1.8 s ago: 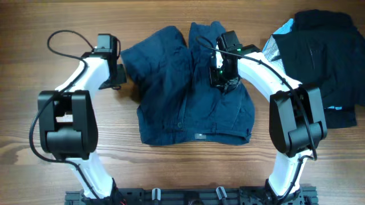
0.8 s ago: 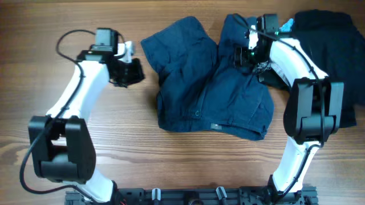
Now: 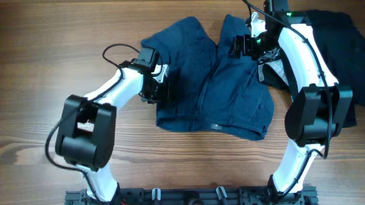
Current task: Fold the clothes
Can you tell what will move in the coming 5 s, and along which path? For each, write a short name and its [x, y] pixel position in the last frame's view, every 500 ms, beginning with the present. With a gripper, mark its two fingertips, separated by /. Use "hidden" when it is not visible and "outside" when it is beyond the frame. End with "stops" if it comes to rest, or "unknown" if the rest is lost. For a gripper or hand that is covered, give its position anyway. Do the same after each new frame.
dark blue shorts: [209, 80] [197, 78] [148, 64] [146, 65] [146, 65] [146, 66] [163, 69] [190, 79] [193, 83] [199, 84] [201, 84]
robot's left gripper: [165, 99]/[175, 99] [151, 90]/[151, 90] [78, 77]/[101, 70] [149, 73]/[163, 72] [175, 91]/[187, 93] [180, 118]/[185, 119] [169, 110]/[169, 110] [138, 89]/[138, 89] [132, 82]/[133, 82] [126, 79]/[133, 76] [136, 64]/[143, 61]
robot's right gripper: [230, 56]/[252, 58] [230, 55]/[252, 58] [230, 52]/[250, 54] [205, 31]/[224, 28] [194, 40]/[211, 42] [189, 45]/[198, 46] [216, 65]/[217, 65] [250, 101]/[251, 101] [232, 105]/[232, 105] [216, 61]/[244, 67] [218, 58]/[246, 59]

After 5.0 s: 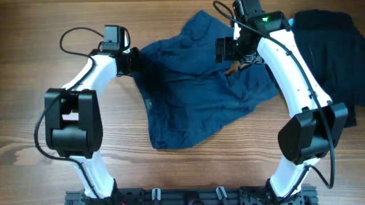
dark blue shorts: [201, 84] [200, 84] [200, 84] [200, 84] [200, 84] [200, 84] [189, 78] [161, 59] stops
robot's left gripper: [136, 64]/[143, 61] [144, 56]/[147, 54] [146, 61]/[152, 58] [138, 68]/[146, 64] [133, 58]/[146, 54] [142, 53]/[152, 50] [133, 45]/[133, 45] [96, 26]/[121, 20] [104, 86]/[129, 80] [107, 107]/[129, 97] [121, 107]/[121, 107]
robot's right gripper: [218, 58]/[246, 59] [217, 54]/[245, 55] [216, 52]/[244, 53] [216, 50]/[244, 51] [215, 49]/[243, 50] [215, 48]/[243, 49] [215, 46]/[242, 47] [214, 46]/[242, 47] [216, 65]/[242, 67] [219, 83]/[242, 84] [219, 80]/[236, 79]

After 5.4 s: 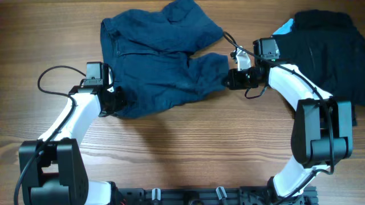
dark blue shorts: [159, 59] [176, 68] [177, 68] [177, 68] [174, 73] [171, 78] [171, 79] [172, 78] [172, 75] [174, 73] [183, 76]
robot's left gripper: [121, 104]/[121, 104] [121, 103]/[121, 103] [130, 107]/[130, 107] [138, 105]/[138, 105] [131, 107]/[131, 107] [112, 103]/[112, 103] [128, 81]/[128, 81] [145, 98]/[145, 98] [144, 105]/[144, 105] [144, 99]/[144, 99] [144, 99]/[144, 99]
robot's right gripper: [223, 83]/[224, 83] [249, 95]/[254, 96] [237, 91]/[254, 93] [221, 94]/[221, 94] [204, 106]/[205, 106] [190, 118]/[191, 118] [188, 50]/[212, 46] [213, 51]/[230, 53] [224, 54]/[238, 57] [231, 57]/[231, 57] [248, 61]/[252, 63]

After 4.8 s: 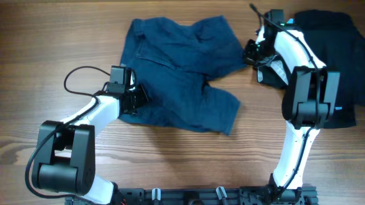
dark blue shorts: [180, 74] [181, 77] [177, 78] [177, 83] [175, 98] [175, 99] [174, 99] [169, 91] [163, 84] [159, 79] [156, 79]
robot's left gripper: [144, 99]/[144, 99] [141, 100]/[142, 99] [108, 69]/[116, 64] [70, 63]/[75, 58] [66, 64]/[71, 59] [127, 47]/[139, 45] [145, 42]/[153, 42] [151, 35]/[151, 35] [123, 29]/[123, 29] [117, 32]/[117, 32] [114, 34]/[114, 34]
robot's right gripper: [246, 62]/[246, 62] [237, 54]/[256, 62] [187, 68]/[188, 68] [175, 96]/[175, 96] [169, 118]/[169, 118] [186, 64]/[209, 60] [188, 62]/[210, 57] [187, 60]/[209, 55] [185, 64]/[203, 61] [192, 70]/[194, 70] [179, 101]/[182, 101]

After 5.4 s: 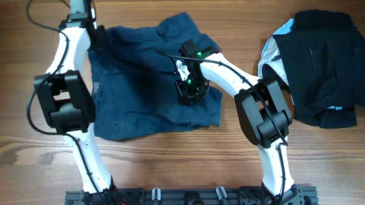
robot's left gripper: [99, 42]/[99, 42] [92, 62]/[116, 56] [98, 89]/[111, 83] [111, 82]/[111, 82] [107, 71]/[107, 71] [106, 71]/[107, 71] [102, 84]/[114, 78] [82, 102]/[102, 89] [97, 125]/[111, 113] [100, 134]/[114, 122] [104, 130]/[110, 123]
robot's right gripper: [180, 102]/[183, 101] [178, 99]/[183, 98] [178, 99]/[182, 98] [177, 98]/[183, 97] [197, 54]/[206, 53] [201, 55]/[201, 55] [205, 73]/[225, 75] [219, 91]/[240, 95] [213, 113]/[230, 119] [204, 114]/[220, 118] [206, 109]/[217, 114]

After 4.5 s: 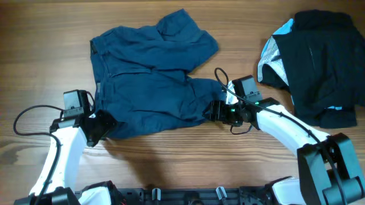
dark blue shorts: [153, 77] [153, 77] [151, 81] [154, 88] [156, 94] [157, 93] [154, 85] [151, 82] stops
robot's left gripper: [100, 134]/[114, 122] [104, 130]/[110, 123] [112, 138]/[112, 138] [109, 143]/[109, 143] [96, 145]/[96, 145] [88, 101]/[88, 101] [78, 67]/[78, 67] [80, 71]/[84, 49] [83, 84]/[97, 66] [86, 92]/[100, 76] [86, 92]/[100, 76]
robot's right gripper: [204, 114]/[220, 118] [206, 109]/[217, 114] [215, 109]/[215, 109] [223, 103]/[223, 103] [242, 120]/[242, 120] [215, 73]/[215, 73] [212, 39]/[212, 39] [213, 41]/[219, 45] [197, 69]/[211, 72] [193, 83]/[203, 85] [192, 77]/[192, 77]

